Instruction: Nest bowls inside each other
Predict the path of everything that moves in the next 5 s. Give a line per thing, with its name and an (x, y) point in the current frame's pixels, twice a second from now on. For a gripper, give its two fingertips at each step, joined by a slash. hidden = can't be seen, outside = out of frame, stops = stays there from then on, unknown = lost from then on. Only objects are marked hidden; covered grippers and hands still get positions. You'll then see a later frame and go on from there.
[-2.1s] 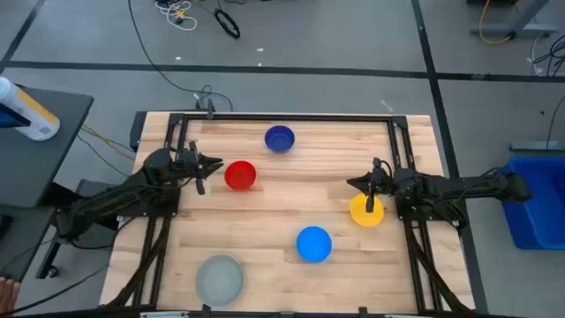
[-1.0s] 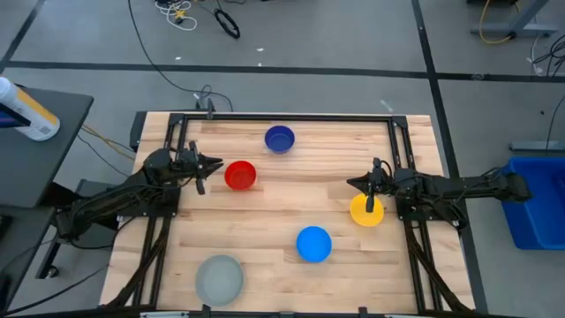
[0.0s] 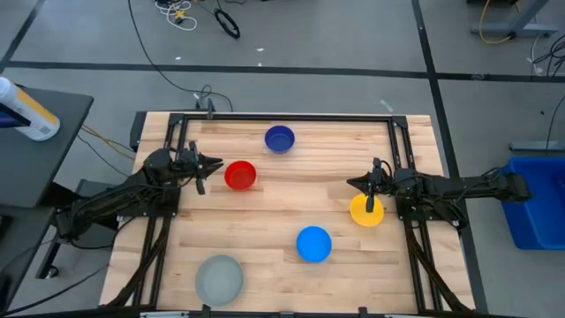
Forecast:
light blue bowl: (313, 244) (313, 244) (313, 244) (313, 244) (313, 244) (313, 245) (313, 248) (313, 248) (301, 248) (273, 255) (239, 268)
robot's left gripper: (223, 160)/(223, 164) (223, 160)/(223, 163) (222, 159)/(223, 163) (222, 159)/(223, 162) (225, 172)/(225, 176) (228, 180)/(228, 183) (228, 180)/(228, 183) (228, 181)/(227, 184) (228, 177)/(228, 181) (228, 173)/(228, 177) (227, 169)/(228, 173)
robot's right gripper: (347, 181)/(347, 181) (346, 177)/(346, 177) (349, 167)/(349, 167) (343, 184)/(343, 184) (325, 208)/(325, 206) (311, 229)/(310, 219) (316, 237)/(316, 228) (319, 238)/(320, 229) (307, 239)/(307, 239) (261, 229)/(261, 229) (231, 252)/(231, 252)

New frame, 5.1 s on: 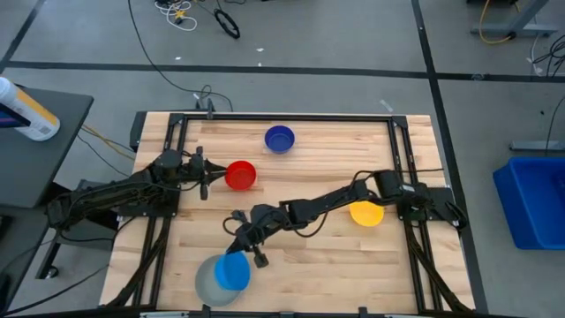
red bowl: (240, 175) (240, 175) (240, 175) (240, 175) (240, 178) (246, 183) (262, 182) (273, 187) (281, 190) stops
large grey bowl: (220, 280) (226, 277) (235, 264) stops
robot's left gripper: (227, 169)/(228, 172) (227, 169)/(228, 172) (227, 169)/(228, 172) (228, 173)/(228, 176) (238, 185)/(238, 188) (243, 181)/(244, 187) (247, 181)/(246, 190) (255, 185)/(254, 194) (262, 188)/(260, 197) (268, 191)/(265, 200) (271, 193)/(268, 201)
robot's right gripper: (227, 255)/(227, 255) (234, 255)/(233, 255) (242, 259)/(239, 248) (258, 228)/(256, 215) (276, 218)/(276, 206) (286, 216)/(286, 203) (294, 216)/(295, 203) (304, 217)/(306, 204) stops

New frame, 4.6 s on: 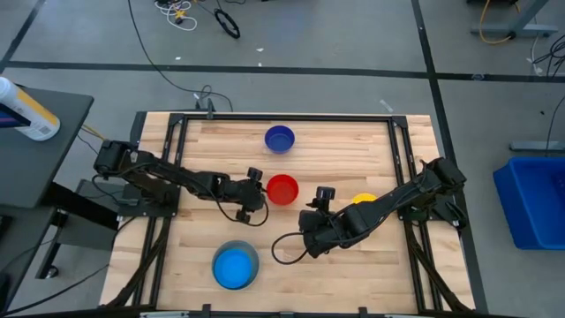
red bowl: (282, 190) (281, 190) (267, 177) (249, 181) (233, 197) (226, 224) (229, 252) (233, 262) (232, 264) stops
robot's left gripper: (268, 192)/(266, 200) (272, 191)/(269, 199) (266, 191)/(266, 191) (248, 197)/(248, 197) (230, 213)/(230, 213) (221, 240)/(221, 240) (226, 271)/(226, 271) (229, 280)/(229, 280) (232, 277)/(230, 283) (242, 249)/(240, 265) (275, 172)/(276, 186)
robot's right gripper: (305, 217)/(307, 204) (305, 218)/(307, 205) (306, 219)/(308, 208) (326, 220)/(326, 208) (354, 211)/(352, 204) (352, 209)/(351, 202) (352, 207)/(350, 201) (352, 210)/(351, 204) stops

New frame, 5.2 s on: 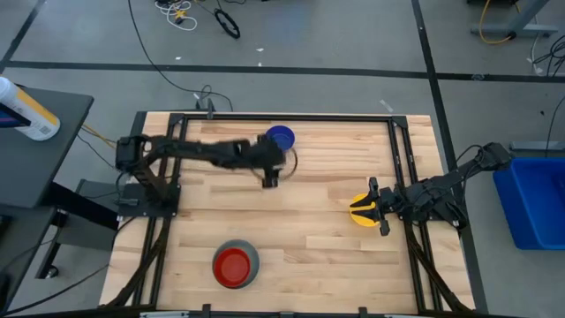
dark blue bowl: (280, 139) (280, 139) (280, 139) (274, 146) (266, 164) (244, 222) (231, 263) (234, 269) (234, 258) stops
robot's left gripper: (282, 155)/(283, 168) (274, 143)/(276, 155) (278, 141)/(279, 152) (278, 154)/(278, 154) (263, 184)/(263, 184) (231, 255)/(231, 255) (234, 281)/(234, 281) (237, 280)/(238, 287) (239, 268)/(240, 287) (238, 243)/(239, 259) (223, 218)/(228, 234)
robot's right gripper: (351, 213)/(350, 207) (351, 214)/(350, 208) (351, 213)/(350, 207) (351, 213)/(350, 207) (351, 214)/(350, 208) (351, 213)/(350, 207) (351, 213)/(350, 208) (351, 214)/(350, 208) (351, 215)/(350, 209) (354, 220)/(354, 215) (360, 229)/(360, 222)

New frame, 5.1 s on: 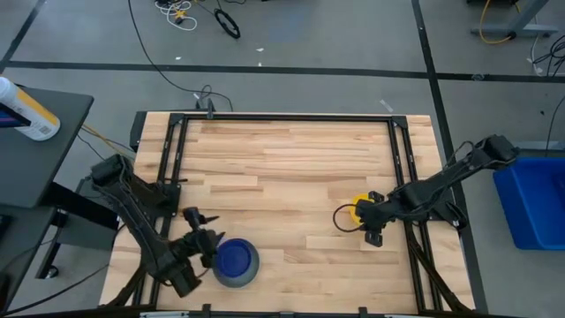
dark blue bowl: (233, 258) (233, 258) (233, 258) (237, 256) (243, 253) (247, 250) hidden hidden hidden hidden hidden
yellow bowl: (366, 209) (357, 208) (309, 218) (283, 230) (262, 242) (251, 249) stops
large grey bowl: (236, 262) (236, 262) (236, 262) (240, 260) (245, 256) (248, 254) stops
robot's left gripper: (219, 216)/(224, 231) (203, 215)/(208, 230) (200, 213)/(206, 227) (201, 212)/(207, 226) (202, 212)/(207, 226) (203, 212)/(208, 226) (204, 211)/(209, 225) (201, 209)/(205, 223) (187, 228)/(180, 244) (191, 227)/(184, 242) (205, 218)/(205, 234)
robot's right gripper: (359, 230)/(360, 222) (352, 223)/(352, 221) (316, 229)/(316, 229) (251, 271)/(251, 271) (246, 274)/(246, 274) (257, 269)/(256, 266) (250, 276)/(246, 262) (282, 252)/(281, 233) (385, 266)/(371, 252) (418, 263)/(403, 255) (401, 257)/(389, 248)

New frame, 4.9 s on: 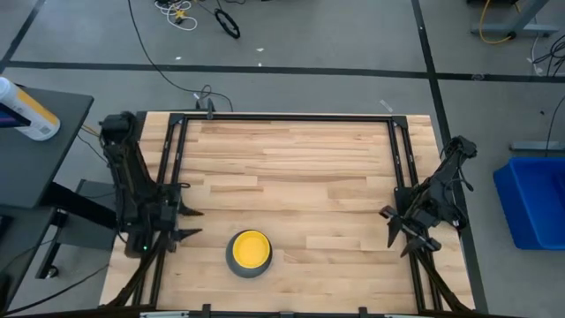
robot's left gripper: (203, 215)/(202, 229) (237, 238)/(230, 254) (233, 195)/(228, 211) (221, 199)/(215, 214) (219, 201)/(213, 216) (220, 200)/(214, 215) (221, 195)/(217, 210) (223, 184)/(222, 200) stops
robot's right gripper: (401, 258)/(389, 248) (402, 257)/(388, 247) (405, 259)/(391, 251) (405, 260)/(391, 251) (384, 245)/(374, 233) (365, 220)/(358, 208) (361, 207)/(354, 195) (357, 197)/(352, 185) stops

